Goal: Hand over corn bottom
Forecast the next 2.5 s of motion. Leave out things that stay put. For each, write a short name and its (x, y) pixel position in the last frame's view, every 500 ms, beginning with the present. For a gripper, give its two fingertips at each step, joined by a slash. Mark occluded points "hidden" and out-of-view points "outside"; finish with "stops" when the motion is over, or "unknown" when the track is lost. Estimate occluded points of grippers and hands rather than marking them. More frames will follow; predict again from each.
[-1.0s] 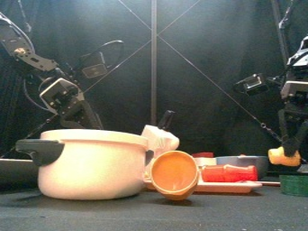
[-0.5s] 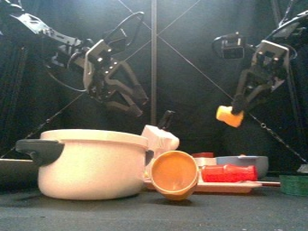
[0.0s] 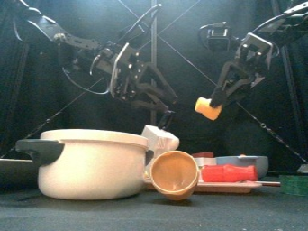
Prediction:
yellow toy corn piece: (208, 109) (204, 112) (200, 116) (199, 116) stops
left gripper: (175, 102)/(167, 110) (187, 104)/(178, 111) (200, 107)/(189, 111) (197, 110)/(190, 113) (195, 113)/(191, 115) (193, 115)/(192, 116)
right gripper: (212, 107)/(215, 108) (208, 110)/(210, 111) (204, 114)/(206, 115) (203, 114)/(205, 115) stops

